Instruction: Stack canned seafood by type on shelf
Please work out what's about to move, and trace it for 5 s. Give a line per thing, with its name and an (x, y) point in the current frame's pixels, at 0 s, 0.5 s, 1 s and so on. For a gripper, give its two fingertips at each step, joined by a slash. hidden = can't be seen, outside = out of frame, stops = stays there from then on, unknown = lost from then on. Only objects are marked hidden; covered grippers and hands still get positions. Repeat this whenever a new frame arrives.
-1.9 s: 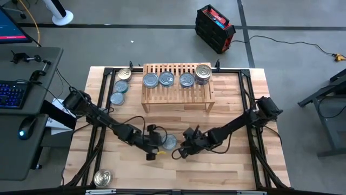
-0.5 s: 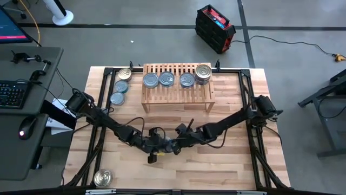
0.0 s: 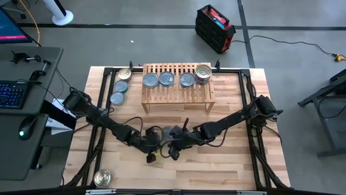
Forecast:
blue seafood can: (168, 134) (169, 132) (171, 130) (171, 132) (173, 138) (174, 139) (173, 139) (172, 139) (171, 138) hidden hidden
robot's left gripper: (162, 148)/(162, 148) (162, 131)/(162, 131) (165, 131)/(165, 131) (167, 137)/(167, 137) (168, 143)/(168, 143) (169, 142)/(169, 142) (169, 143)/(169, 143) (168, 147)/(168, 147) (156, 143)/(156, 143) (144, 120)/(144, 120) (144, 121)/(144, 121)
robot's right gripper: (168, 145)/(168, 145) (182, 134)/(182, 134) (181, 134)/(181, 134) (179, 127)/(179, 127) (184, 139)/(184, 139) (182, 134)/(182, 134) (177, 136)/(177, 136) (171, 139)/(171, 139) (167, 138)/(167, 138) (170, 139)/(173, 129) (171, 141)/(175, 131)

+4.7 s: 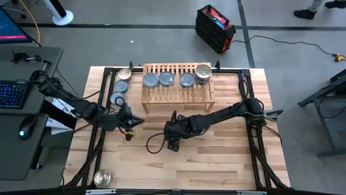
blue seafood can: hidden hidden hidden (180, 146) (178, 91) (183, 77) (187, 76) stops
robot's left gripper: (144, 121)/(144, 121) (144, 121)/(144, 121) (140, 116)/(140, 116) (138, 114)/(138, 114) stops
robot's right gripper: (170, 140)/(174, 129) (174, 142)/(177, 133) (195, 149)/(197, 145) (180, 147)/(181, 146) (177, 87)/(179, 88) (185, 76)/(188, 77) (185, 78)/(188, 79) (182, 77)/(187, 81) (181, 78)/(187, 81) (181, 75)/(190, 80) (181, 76)/(190, 80)

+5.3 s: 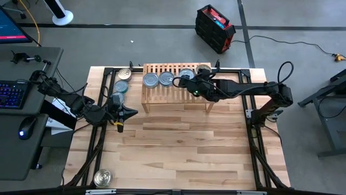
blue seafood can: (117, 99) (117, 99) (117, 99) (117, 99) hidden hidden hidden (128, 106) (128, 107) (127, 107) hidden
blue seafood can: (150, 81) (150, 81) (150, 81) (150, 81) (152, 80) (154, 80) (154, 79) (156, 78) (157, 73) stops
robot's left gripper: (138, 112)/(138, 112) (140, 103)/(140, 103) (131, 91)/(131, 91) (119, 96)/(119, 96) (117, 99)/(117, 99) (117, 103)/(117, 103) (118, 106)/(118, 106) (124, 108)/(124, 108) (128, 98)/(128, 98) (126, 104)/(126, 104) (126, 108)/(126, 108)
robot's right gripper: (182, 77)/(192, 80) (183, 80)/(193, 81) (184, 101)/(194, 97) (184, 110)/(192, 101) (184, 111)/(192, 102) (179, 109)/(187, 101) (177, 107)/(185, 101) (177, 110)/(184, 103) (177, 114)/(183, 105) (179, 117)/(185, 107) (179, 117)/(185, 107)

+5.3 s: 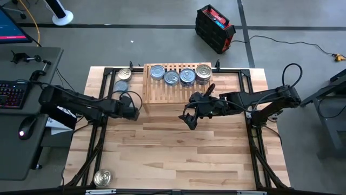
blue seafood can: hidden (136, 129) (144, 133) hidden (164, 144) stops
robot's left gripper: (128, 109)/(128, 109) (132, 125)/(132, 125) (145, 139)/(145, 139) (163, 143)/(163, 143) (159, 135)/(159, 135) (156, 140)/(156, 140) (157, 141)/(157, 141) (157, 144)/(157, 144) stops
robot's right gripper: (179, 117)/(185, 107) (181, 124)/(187, 114) (194, 142)/(201, 132) (196, 153)/(203, 143) (194, 154)/(202, 145) (174, 142)/(182, 140) (182, 137)/(182, 137) (176, 142)/(176, 142) (176, 143)/(176, 143) (171, 145)/(171, 145) (165, 148)/(165, 148)

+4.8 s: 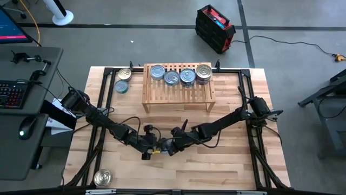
blue seafood can: (165, 146) (164, 140) (165, 139) (167, 138) (167, 140) (165, 143) (165, 144) (164, 144) (164, 144) (162, 144) (161, 144)
robot's left gripper: (158, 145)/(158, 145) (158, 145)/(158, 145) (159, 143)/(159, 143) (162, 133)/(162, 133) (163, 142)/(163, 142) (163, 144)/(163, 144) (162, 145)/(162, 145) (162, 144)/(162, 144) (158, 140)/(158, 140) (157, 146)/(157, 146) (156, 147)/(156, 147)
robot's right gripper: (168, 149)/(168, 149) (165, 148)/(165, 148) (170, 147)/(170, 147) (177, 140)/(177, 140) (177, 136)/(177, 136) (172, 139)/(172, 139) (170, 143)/(170, 143) (163, 144)/(163, 144) (175, 138)/(175, 138) (174, 140)/(174, 140) (170, 139)/(170, 139)

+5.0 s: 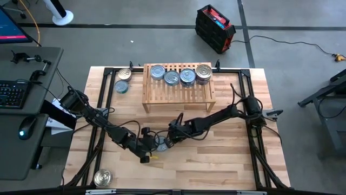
robot's left gripper: (156, 147)/(156, 147) (157, 146)/(157, 146) (159, 147)/(159, 147) (159, 147)/(159, 147) (152, 147)/(152, 147) (146, 124)/(146, 124) (143, 124)/(143, 124) stops
robot's right gripper: (170, 139)/(170, 139) (166, 141)/(166, 141) (157, 143)/(157, 143) (155, 142)/(155, 142) (161, 141)/(161, 141) (162, 143)/(162, 143) (160, 143)/(168, 135) (159, 136)/(168, 129) (159, 145)/(168, 139) (167, 144)/(170, 141) (198, 147)/(201, 144)

